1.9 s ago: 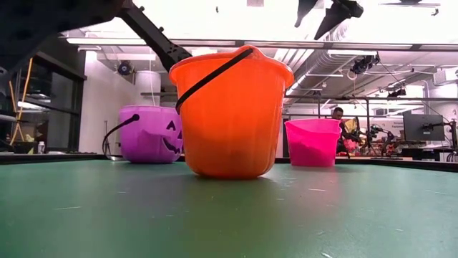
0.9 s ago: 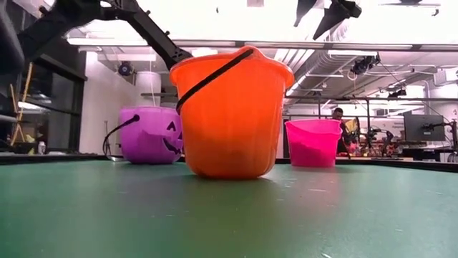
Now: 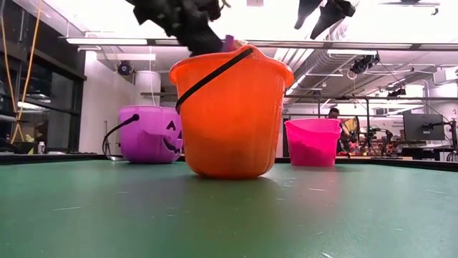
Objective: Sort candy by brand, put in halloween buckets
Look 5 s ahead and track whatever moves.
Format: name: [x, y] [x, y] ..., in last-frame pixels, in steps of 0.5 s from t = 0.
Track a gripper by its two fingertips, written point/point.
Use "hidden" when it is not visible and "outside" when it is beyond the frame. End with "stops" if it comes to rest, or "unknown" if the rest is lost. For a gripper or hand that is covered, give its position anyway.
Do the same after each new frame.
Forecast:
robot's left gripper: [227, 51]/[227, 51] [213, 45]/[212, 41] [191, 38]/[189, 26] [167, 8]/outside [174, 18]/[177, 8] [180, 28]/[183, 18] [178, 29]/[182, 20] [178, 29]/[182, 20] [175, 33]/[179, 24] stops
robot's right gripper: [296, 30]/[311, 40] [294, 34]/[307, 43] [249, 31]/[261, 48] [222, 108]/[238, 119] [234, 133]/[252, 142] [221, 132]/[229, 135] [229, 159]/[230, 159] [246, 164]/[246, 164] [268, 165]/[268, 165] [247, 150]/[247, 150] [260, 166]/[260, 166]

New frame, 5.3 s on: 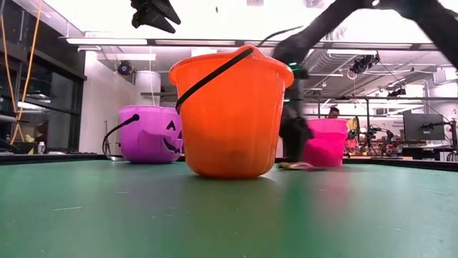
yellow and pink wrapped candy: [300, 166] [339, 169] [339, 169] [338, 168] [303, 92] [256, 25] hidden hidden hidden hidden hidden
robot's left gripper: [175, 32]/[180, 24] [179, 27]/[184, 19] [180, 26]/[184, 16] [172, 9]/outside [180, 1]/outside outside outside [151, 11]/[151, 11] [124, 34]/[124, 34] stops
robot's right gripper: [292, 167]/[292, 167] [333, 118]/[334, 118] [331, 148]/[327, 151] [342, 181]/[335, 177] [304, 105]/[304, 105] [237, 32]/[237, 35] [242, 27]/[241, 49] [323, 2]/[323, 4] outside/[341, 0] [367, 21]/[367, 21] [375, 55]/[375, 55]

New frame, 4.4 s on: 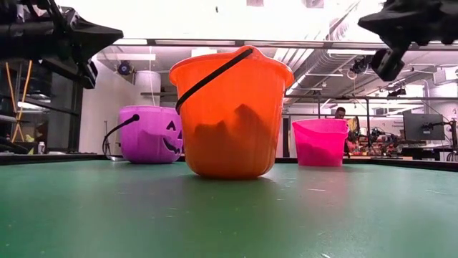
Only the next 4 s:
robot's left gripper: [123, 34]/[123, 34] [123, 34]/[123, 34] [114, 70]/[114, 70] [103, 51]/[103, 51] stops
robot's right gripper: [360, 22]/[359, 22] [378, 37]/[378, 37] [379, 88]/[379, 88] [382, 41]/[382, 41] [381, 55]/[381, 55] stops

